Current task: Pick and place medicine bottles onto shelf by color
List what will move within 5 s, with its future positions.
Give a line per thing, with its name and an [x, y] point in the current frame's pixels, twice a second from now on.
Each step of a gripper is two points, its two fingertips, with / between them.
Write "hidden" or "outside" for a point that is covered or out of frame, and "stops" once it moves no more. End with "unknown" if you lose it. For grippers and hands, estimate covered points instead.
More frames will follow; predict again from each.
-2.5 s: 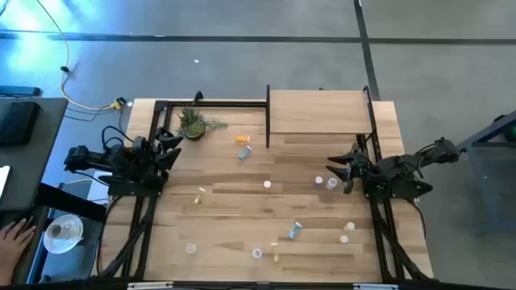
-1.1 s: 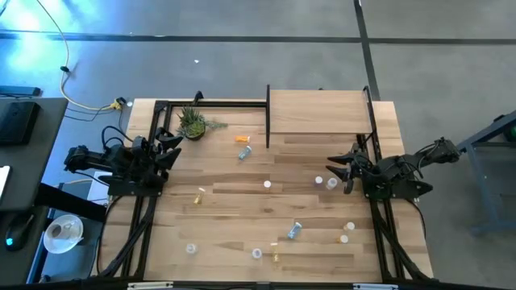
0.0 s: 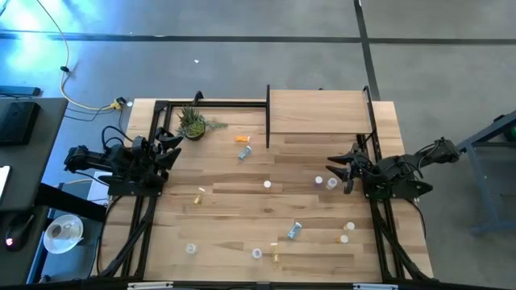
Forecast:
robot's right gripper: [325, 166]/[327, 159] [325, 166]/[327, 159] [325, 166]/[327, 159] [325, 166]/[327, 159] [326, 163]/[328, 156] [328, 157]/[330, 151] [332, 150]/[335, 143] [329, 153]/[333, 145] [324, 163]/[328, 156] [317, 173]/[323, 168] [316, 180]/[321, 174]

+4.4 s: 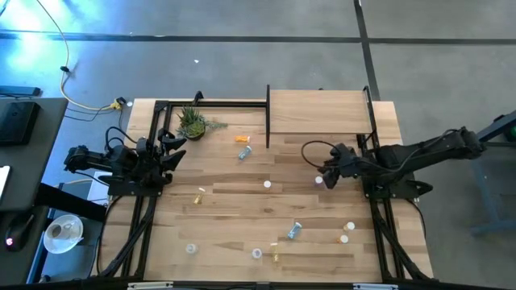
white-capped purple medicine bottle: [318, 182] [318, 182] [318, 182] hidden hidden hidden hidden [305, 161] hidden hidden hidden
robot's right gripper: [318, 170]/[324, 164] [316, 180]/[322, 173] [315, 182]/[321, 175] [316, 184]/[321, 177] [316, 183]/[320, 178] [316, 183]/[319, 179] [310, 180]/[312, 176] [300, 160]/[302, 155] [306, 126]/[309, 121] [328, 95]/[333, 92] [343, 88]/[348, 86]

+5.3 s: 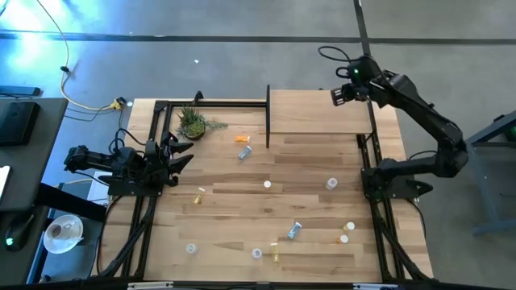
robot's right gripper: [344, 91]/[350, 89] [348, 98]/[354, 97] [346, 100]/[352, 99] [347, 101]/[353, 99] [345, 101]/[351, 100] [344, 100]/[350, 99] [347, 101]/[353, 100] [345, 98]/[351, 97] [336, 95]/[342, 95] [327, 96]/[333, 95] [330, 100]/[336, 98]

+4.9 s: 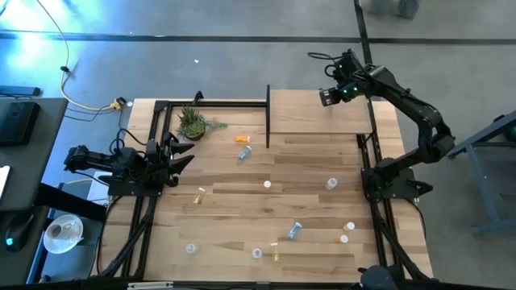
robot's left gripper: [194, 146]/[194, 156] [194, 146]/[194, 156] [194, 146]/[194, 156] [194, 146]/[194, 156] [194, 146]/[194, 156] [189, 139]/[190, 149] [197, 140]/[199, 149] [207, 162]/[209, 170] [199, 185]/[203, 191] [194, 194]/[199, 199] [192, 195]/[198, 201]
robot's right gripper: [330, 99]/[336, 98] [331, 100]/[336, 98] [330, 100]/[336, 98] [328, 100]/[336, 98] [328, 91]/[335, 88] [321, 95]/[327, 91] [310, 110]/[315, 104] [308, 115]/[312, 108] stops

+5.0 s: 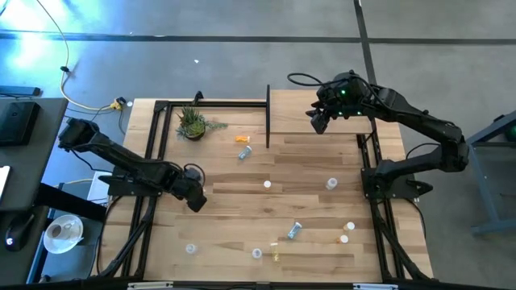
white-capped yellow medicine bottle: [199, 196] hidden hidden hidden [244, 160] [244, 140] stops
robot's left gripper: [192, 195]/[198, 201] [191, 196]/[196, 201] [199, 197]/[202, 200] [234, 185]/[235, 188] [246, 160]/[247, 164] [246, 142]/[247, 146] [246, 141]/[247, 146] stops
robot's right gripper: [307, 114]/[311, 107] [307, 114]/[311, 107] [307, 114]/[311, 107] [306, 115]/[311, 109] [298, 116]/[301, 109] [274, 125]/[274, 114] [251, 144]/[249, 133] [245, 144]/[244, 134] stops

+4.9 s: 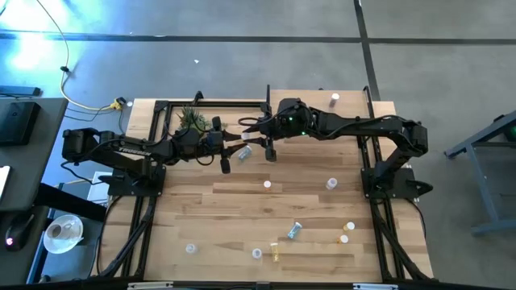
white-capped yellow medicine bottle: [245, 139] [248, 132] [263, 113] [279, 102] [292, 100] [305, 99] hidden hidden hidden hidden hidden
robot's right gripper: [244, 142]/[244, 136] [246, 137]/[245, 131] [260, 114]/[262, 107] [287, 93]/[291, 87] [297, 97]/[301, 92] [302, 97]/[306, 94] [306, 97]/[310, 94] [305, 98]/[310, 95] [305, 98]/[310, 96] [305, 98]/[312, 95] [305, 95]/[313, 91]

